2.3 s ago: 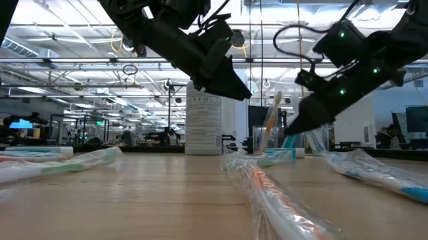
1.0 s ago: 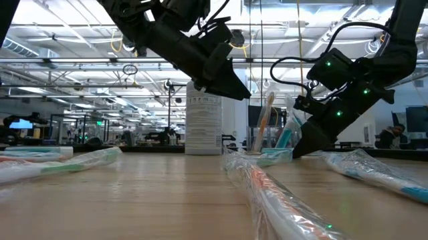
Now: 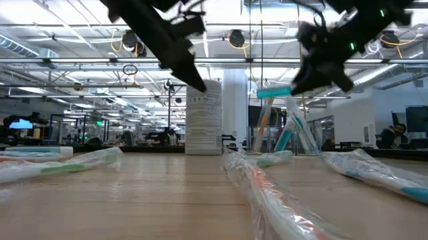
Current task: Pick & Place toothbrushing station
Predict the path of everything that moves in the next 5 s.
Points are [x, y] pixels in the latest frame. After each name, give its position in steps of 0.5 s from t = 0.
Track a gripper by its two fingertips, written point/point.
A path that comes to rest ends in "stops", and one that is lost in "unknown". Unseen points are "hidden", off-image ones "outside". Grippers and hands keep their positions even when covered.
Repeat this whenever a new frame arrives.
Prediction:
teal toothpaste tube: [277, 92] [296, 97] [288, 120] [286, 134] [284, 137] stops
wrapped green toothbrush: [235, 154] [235, 154] [235, 154] [235, 154] [235, 154] [235, 154] [235, 154] [235, 154] [234, 154] [231, 145] [237, 98]
robot's left gripper: [202, 88]/[205, 89] [178, 66]/[182, 65] [175, 67]/[179, 67] [174, 68]/[177, 69] [175, 68]/[178, 68] [177, 69]/[180, 65] [191, 75]/[197, 67] [235, 125]/[245, 118] [227, 159]/[238, 157] [238, 153]/[240, 153] [257, 79]/[257, 79]
robot's right gripper: [292, 93]/[291, 89] [310, 92]/[305, 88] [301, 112]/[295, 109] [296, 120]/[286, 116] [299, 106]/[293, 99] [319, 97]/[319, 99] [302, 107]/[301, 113] [312, 124]/[312, 130] [311, 124]/[311, 129] [300, 111]/[302, 116] [286, 78]/[287, 88]

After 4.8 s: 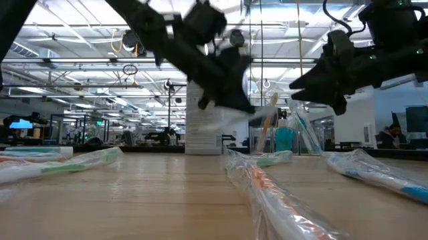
wrapped green toothbrush: [237, 119] [238, 65] [237, 67] [239, 62] [240, 58] [240, 50] [237, 49] [239, 73] [263, 90] [274, 91] [283, 98]
clear plastic toothbrush holder: [287, 141] [287, 141] [287, 141] [287, 141] [287, 141] [287, 141] [287, 141] [287, 141] [287, 141] [295, 141] [297, 141]
robot's left gripper: [254, 110]/[255, 110] [261, 48]/[262, 48] [261, 44]/[261, 44] [261, 42]/[261, 41] [260, 37]/[261, 36] [258, 27]/[258, 27] [258, 28]/[259, 26] [235, 37]/[241, 30] [174, 6]/outside [172, 8]/[173, 1] [172, 8]/[173, 1]
robot's right gripper: [290, 88]/[292, 96] [268, 51]/[268, 61] [255, 36]/[255, 42] [258, 26]/[258, 32] [259, 20]/[259, 26] [264, 10]/[263, 17] [263, 15]/[263, 17] [260, 37]/[260, 39] [264, 53]/[265, 54] [275, 68]/[276, 68] [280, 69]/[281, 69]

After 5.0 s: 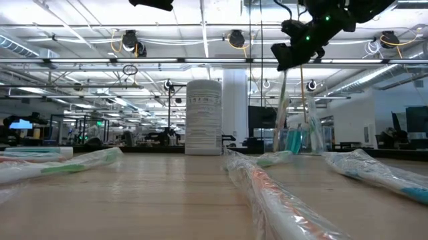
teal toothpaste tube: [292, 137] [292, 137] [291, 137] [280, 137] [275, 137] stops
wrapped green toothbrush: [283, 98] [286, 116] [281, 121] [274, 119] [271, 117] [270, 119] [266, 123] stops
clear plastic toothbrush holder: [297, 141] [297, 141] [297, 141] [288, 141] [283, 141] stops
robot's left gripper: [172, 8]/[173, 1] [172, 8]/[173, 0] [172, 8]/[173, 1] [173, 8]/[173, 0] [173, 8]/[173, 0] [172, 9]/outside [172, 8]/outside [172, 8]/outside [171, 10]/outside [129, 55]/[130, 46] [97, 129]/[103, 117]
robot's right gripper: [280, 69]/[281, 69] [282, 88]/[283, 88] [276, 101]/[276, 101] [272, 100]/[273, 101] [264, 96]/[265, 97] [268, 83]/[271, 86] [297, 70]/[300, 76] [339, 123]/[342, 129] [343, 148]/[350, 152] [345, 149]/[349, 153] [342, 148]/[346, 152]

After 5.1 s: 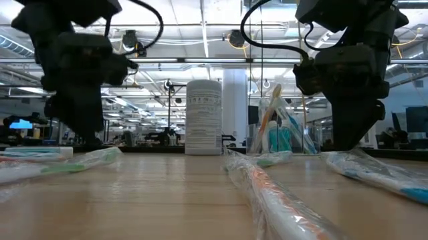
wrapped green toothbrush: [59, 167] [62, 167] [118, 130] [188, 84] [217, 65] [229, 69] [261, 77] [299, 87] [309, 101] [311, 115] [311, 115]
robot's left gripper: [91, 143]/[98, 132] [91, 173]/[96, 166] [138, 145]/[138, 145] [213, 37]/[213, 36] [217, 29]/[217, 28] [217, 36]/[216, 33] [215, 46]/[214, 44] [214, 48]/[214, 46] [215, 50]/[215, 48] [215, 52]/[215, 46] [231, 46]/[231, 26]
robot's right gripper: [341, 148]/[346, 152] [339, 147]/[343, 151] [291, 121]/[291, 127] [233, 60]/[232, 69] [211, 36]/[212, 47] [217, 55]/[217, 56] [269, 61]/[269, 61] [303, 66]/[303, 66] [307, 100]/[308, 100] [309, 101]/[315, 100] [306, 81]/[314, 85]

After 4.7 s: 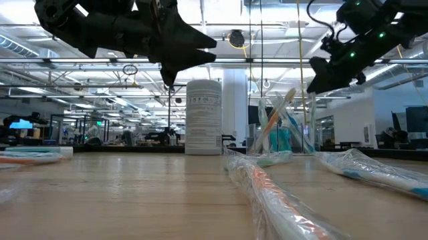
wrapped blue toothbrush: [376, 174] [376, 174] [376, 174] [376, 175] [361, 155] [307, 113] [236, 60] [233, 40] [239, 36] [240, 37] [241, 45]
robot's left gripper: [215, 56]/[215, 43] [253, 62]/[259, 44] [321, 117]/[340, 98] [320, 167]/[339, 156] [323, 152]/[324, 152] [276, 66]/[276, 66] [232, 16]/[232, 16] [233, 10]/[233, 10] [240, 1]/[240, 1] outside [231, 15]/[233, 12]
robot's right gripper: [309, 91]/[317, 91] [304, 78]/[311, 83] [301, 70]/[305, 76] [300, 66]/[304, 73] [301, 66]/[304, 73] [301, 63]/[304, 69] [292, 25]/[291, 38] [262, 20]/[259, 35] [240, 3]/[238, 17] [239, 9]/[238, 11] [238, 16]/[238, 17]

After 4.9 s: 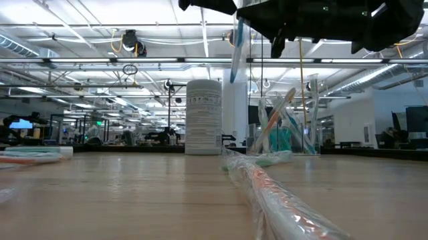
wrapped green toothbrush: [314, 115] [314, 115] [314, 115] [315, 114] [323, 113] stops
wrapped blue toothbrush: [239, 39] [249, 70] [260, 97] [261, 114] [263, 120] [255, 120] stops
wrapped purple toothbrush: hidden hidden hidden hidden hidden hidden hidden hidden [13, 133] [136, 56] [180, 43]
robot's left gripper: [233, 11]/[235, 9] [196, 9]/[198, 4] outside [132, 23]/[133, 17] [50, 72]/[47, 65] outside outside outside outside [158, 15]/[158, 15] [193, 10]/[193, 10]
robot's right gripper: [238, 14]/[238, 15] [248, 50]/[248, 50] [254, 77]/[255, 77] [256, 104]/[256, 104] [254, 97]/[258, 98] [257, 59]/[262, 62] [259, 49]/[264, 53] [259, 51]/[264, 55] [258, 45]/[262, 50] outside/[248, 7] outside/[208, 2]

